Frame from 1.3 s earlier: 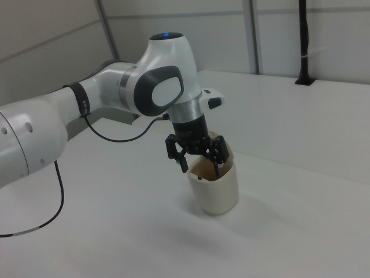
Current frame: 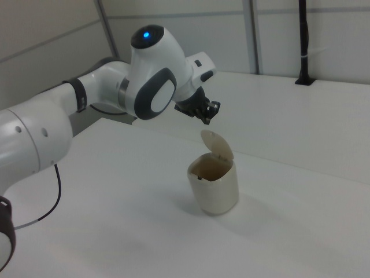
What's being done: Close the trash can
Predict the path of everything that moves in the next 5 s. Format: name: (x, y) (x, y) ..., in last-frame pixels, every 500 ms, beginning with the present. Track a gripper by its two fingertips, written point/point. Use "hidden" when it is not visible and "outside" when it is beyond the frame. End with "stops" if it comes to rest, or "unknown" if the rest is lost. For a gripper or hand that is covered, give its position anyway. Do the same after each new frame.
cream trash can lid: (217, 145) (216, 147) (214, 150) (211, 157) (208, 165) stops
gripper: (209, 122)/(208, 122) (212, 128)/(212, 128) (212, 141)/(211, 141) (214, 169)/(214, 169) (210, 170)/(210, 170) (208, 169)/(207, 169) (198, 163)/(198, 163) (196, 166)/(195, 166) (212, 160)/(207, 160) (227, 159)/(205, 159) (225, 167)/(193, 166)

